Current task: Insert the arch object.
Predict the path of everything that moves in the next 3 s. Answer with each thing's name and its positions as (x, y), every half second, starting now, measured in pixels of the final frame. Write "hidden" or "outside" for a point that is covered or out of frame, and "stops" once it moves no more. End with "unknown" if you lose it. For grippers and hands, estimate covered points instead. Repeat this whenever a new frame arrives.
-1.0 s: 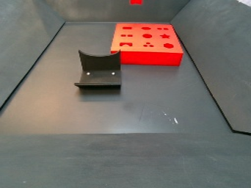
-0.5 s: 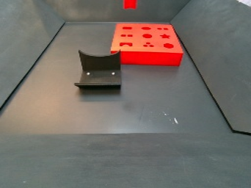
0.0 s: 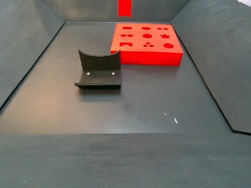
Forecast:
red arch peg: (125, 8) (126, 11) (125, 16) (125, 20) (125, 22) (126, 23) (126, 25)

